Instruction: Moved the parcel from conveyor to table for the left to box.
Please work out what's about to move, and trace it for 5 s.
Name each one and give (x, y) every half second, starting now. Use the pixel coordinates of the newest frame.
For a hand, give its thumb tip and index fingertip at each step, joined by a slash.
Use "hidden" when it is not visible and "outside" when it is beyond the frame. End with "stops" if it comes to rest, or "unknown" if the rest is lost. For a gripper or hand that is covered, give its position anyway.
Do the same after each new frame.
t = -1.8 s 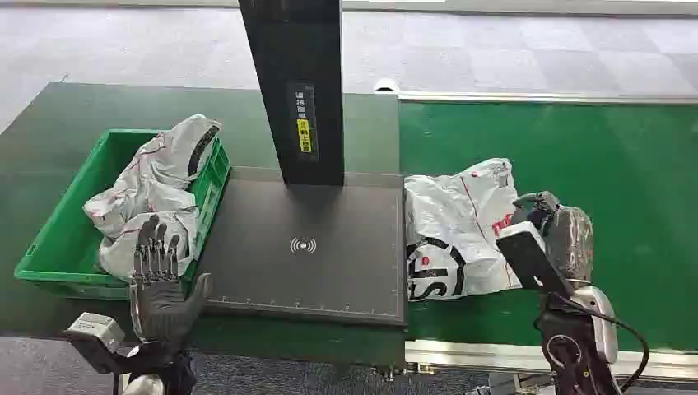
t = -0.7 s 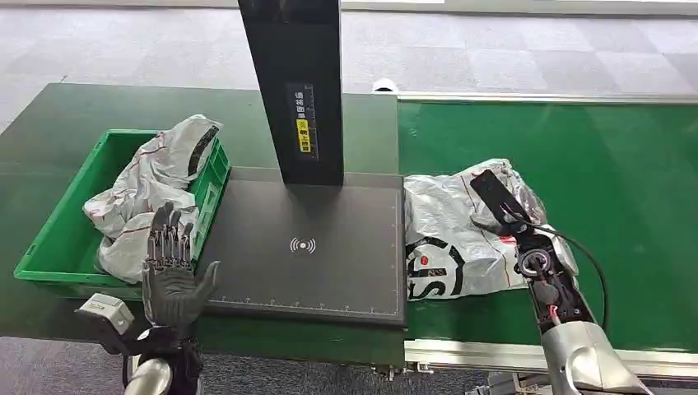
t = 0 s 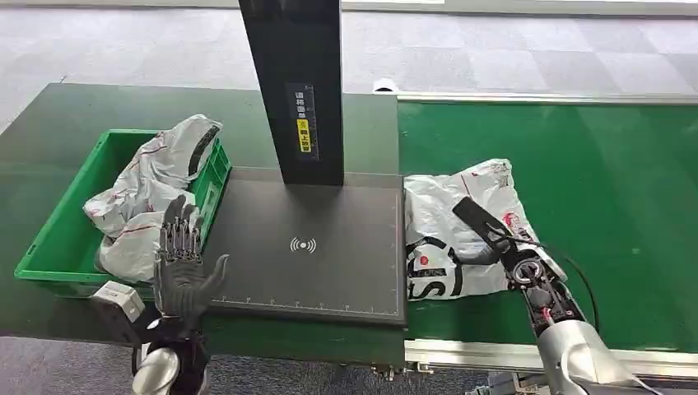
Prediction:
white plastic parcel with black and red print: (462, 231) (467, 235) (464, 234) (460, 232) (518, 143) (521, 118) (344, 151) (327, 156) (311, 160) (302, 175) (300, 187)
left robot hand: (226, 256)/(200, 218) (232, 256)/(203, 220) (226, 259)/(196, 225) (219, 261)/(189, 229) (202, 278)/(168, 239) (202, 276)/(168, 236) (195, 247)/(157, 207) (196, 245)/(158, 207) (197, 244)/(159, 206) (203, 241)/(161, 200) (253, 230)/(215, 170)
right robot hand: (454, 256)/(468, 213) (446, 289)/(447, 248) (446, 276)/(447, 243) (445, 263)/(447, 238) (522, 216)/(556, 182) (542, 201)/(582, 167) (377, 202)/(393, 178) (343, 215)/(358, 178) (308, 229)/(324, 178) (315, 224)/(311, 154) (373, 211)/(393, 91)

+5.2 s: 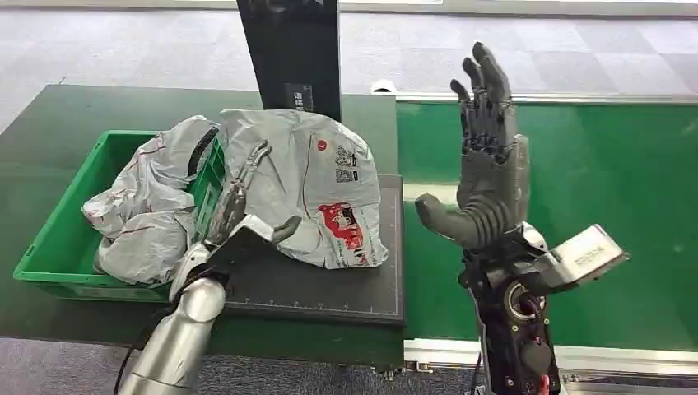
white plastic parcel with black and red print: (302, 188) (314, 206) (320, 227) (328, 242) (325, 236) (322, 234) (280, 188) (83, 99) (55, 128) (109, 158) (144, 172)
left robot hand: (298, 219)/(267, 145) (341, 228)/(368, 173) (354, 247)/(381, 197) (365, 276)/(385, 241) (355, 262)/(365, 230) (350, 255)/(358, 221) (284, 187)/(270, 160) (52, 89)/(13, 68) outside (112, 141)/(94, 117) (166, 189)/(158, 163)
right robot hand: (421, 202)/(479, 46) (464, 188)/(595, 59) (470, 189)/(601, 61) (482, 191)/(614, 70) (488, 193)/(617, 76) (489, 193)/(620, 77) (490, 198)/(621, 89) (474, 235)/(583, 137) (462, 242)/(562, 142) (457, 238)/(552, 137) (453, 226)/(542, 123)

